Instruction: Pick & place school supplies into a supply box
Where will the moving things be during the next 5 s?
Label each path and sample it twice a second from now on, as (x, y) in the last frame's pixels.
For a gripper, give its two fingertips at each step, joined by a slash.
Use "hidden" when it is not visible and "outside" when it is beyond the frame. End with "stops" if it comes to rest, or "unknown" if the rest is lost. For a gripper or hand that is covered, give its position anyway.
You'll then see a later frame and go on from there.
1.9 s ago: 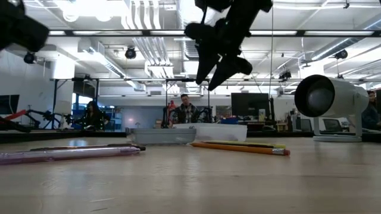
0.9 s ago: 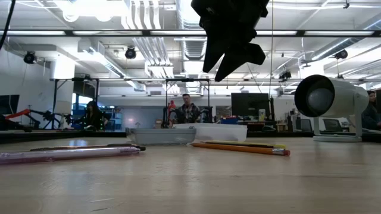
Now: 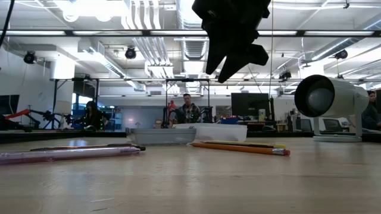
orange pencil: (239, 149) (239, 149) (239, 149) (239, 149) (239, 149) (239, 149) (239, 149) (226, 150) (220, 151) stops
yellow pen: (244, 144) (244, 144) (244, 144) (244, 144) (244, 144) (244, 144) (244, 144) (245, 144) (247, 144) (245, 139) (230, 113)
robot's left gripper: outside outside (139, 46)/(139, 46) (191, 85)/(191, 84) (196, 108)/(200, 104) (180, 60)/(185, 52) (124, 50)/(127, 37) (117, 47)/(119, 34) (125, 42)/(128, 30) (132, 46)/(136, 33) (130, 49)/(133, 37)
robot's right gripper: (209, 74)/(219, 81) (227, 33)/(235, 40) (254, 13)/(261, 20) (258, 17)/(266, 24) (263, 15)/(271, 22) (272, 60)/(275, 65) (252, 129)/(257, 130) (241, 126)/(249, 127) (247, 139)/(254, 138) (248, 155)/(253, 153) (247, 141)/(247, 141)

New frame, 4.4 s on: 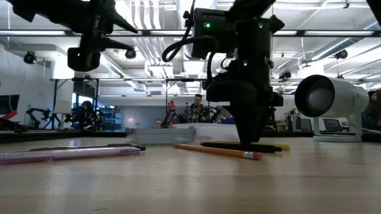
yellow pen: (248, 144) (233, 118) (218, 92) hidden hidden hidden hidden hidden hidden hidden hidden
black and orange pen: (82, 148) (82, 148) (82, 148) (82, 148) (82, 148) (81, 148) (79, 148) (77, 147) (107, 102) (203, 61) hidden
robot's left gripper: (132, 46)/(136, 34) (131, 46)/(135, 34) (112, 64)/(116, 52) (96, 69)/(100, 57) (72, 104)/(79, 94) (80, 116)/(85, 114) (94, 141)/(100, 143) (84, 158)/(86, 159) (119, 108)/(119, 108) (205, 61)/(205, 61) (205, 101)/(208, 97)
robot's right gripper: (247, 153)/(252, 151) (248, 149)/(249, 149) (214, 75)/(214, 75) (196, 102)/(204, 106) (221, 76)/(231, 79) (232, 75)/(241, 77) (241, 71)/(249, 74) (243, 66)/(252, 69) (261, 28)/(273, 33) (266, 27)/(282, 34) (270, 29)/(286, 35)

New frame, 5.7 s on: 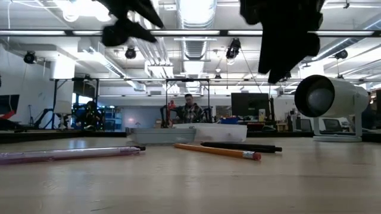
black pen: (241, 147) (241, 147) (241, 147) (227, 94) hidden hidden hidden hidden hidden hidden hidden
slim dark pen: (88, 150) (88, 150) (88, 150) (88, 150) (88, 150) (88, 150) (88, 150) (88, 150) (88, 150) (79, 150) (132, 120)
robot's left gripper: (157, 42)/(163, 31) (126, 49)/(132, 36) (134, 24)/(137, 9) (133, 23)/(136, 7) (117, 39)/(121, 22) (82, 87)/(85, 73) (81, 127)/(86, 125) (101, 136)/(108, 135) (104, 143)/(111, 142) (93, 158)/(96, 158) (129, 114)/(129, 114)
robot's right gripper: (262, 75)/(270, 83) (246, 137)/(259, 136) (246, 160)/(251, 157) (234, 107)/(234, 107) (215, 104)/(220, 106) (217, 81)/(228, 86) (245, 78)/(255, 80) (249, 75)/(258, 78) (250, 74)/(260, 77) (250, 73)/(260, 77) (246, 47)/(258, 52)

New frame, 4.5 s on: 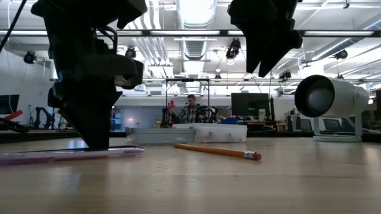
translucent pink pen: (70, 155) (70, 155) (70, 155) (70, 155) (70, 155) (70, 155) (70, 155) (70, 155) (128, 119) (177, 92) (190, 102)
slim dark pen: (79, 150) (132, 120) (186, 90) hidden hidden hidden hidden hidden hidden hidden hidden
robot's left gripper: (93, 158)/(96, 158) (129, 114)/(129, 114) (199, 70)/(200, 70) (207, 106)/(209, 103) (181, 71)/(187, 64) (100, 78)/(98, 67) (89, 118)/(85, 114) (79, 161)/(76, 163) (89, 166)/(89, 166) (198, 79)/(198, 78) (201, 95)/(202, 95)
robot's right gripper: (250, 73)/(260, 77) (246, 47)/(258, 52) (249, 20)/(260, 28) (250, 25)/(261, 32) (268, 43)/(276, 50) (253, 79)/(260, 85) (250, 83)/(257, 88) (262, 81)/(267, 87) (264, 73)/(271, 79) (262, 22)/(273, 31) (259, 34)/(272, 41)

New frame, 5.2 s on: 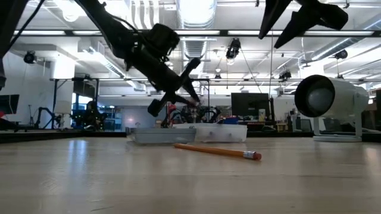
orange pencil: (217, 152) (217, 152) (217, 152) (217, 152) (217, 152) (217, 152) (217, 152) (217, 152) (233, 149) (235, 138) (221, 118)
robot's left gripper: (199, 104)/(200, 102) (194, 89)/(198, 83) (159, 39)/(162, 30) (130, 52)/(133, 44) (127, 49)/(131, 40) (126, 49)/(130, 41) (124, 49)/(127, 40) (117, 31)/(119, 21) (117, 30)/(119, 20) (115, 29)/(117, 19) (115, 33)/(117, 23)
robot's right gripper: (260, 41)/(273, 48) (245, 58)/(256, 64) (227, 109)/(235, 112) (212, 120)/(219, 122) (196, 113)/(203, 114) (203, 95)/(209, 97) (201, 116)/(213, 119) (192, 148)/(208, 148) (209, 159)/(213, 158) (236, 123)/(236, 123) (217, 95)/(217, 95)

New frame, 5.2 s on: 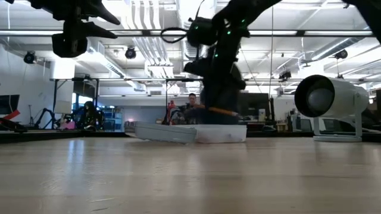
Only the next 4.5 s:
orange pencil: (214, 109) (207, 119) hidden hidden hidden hidden hidden hidden hidden hidden
robot's left gripper: (116, 35)/(118, 25) (116, 36)/(118, 26) (115, 36)/(118, 26) (116, 36)/(118, 26) (116, 36)/(118, 26) (116, 36)/(118, 26) (117, 37)/(120, 28) (109, 51)/(113, 42) (90, 117)/(95, 111) (97, 139)/(103, 134)
robot's right gripper: (207, 106)/(208, 106) (201, 117)/(202, 117) (194, 107)/(202, 109) (200, 89)/(206, 91) (204, 121)/(209, 121) (201, 129)/(205, 130) (198, 117)/(201, 118) (211, 69)/(215, 70) (233, 87)/(236, 87) (236, 107)/(238, 107)

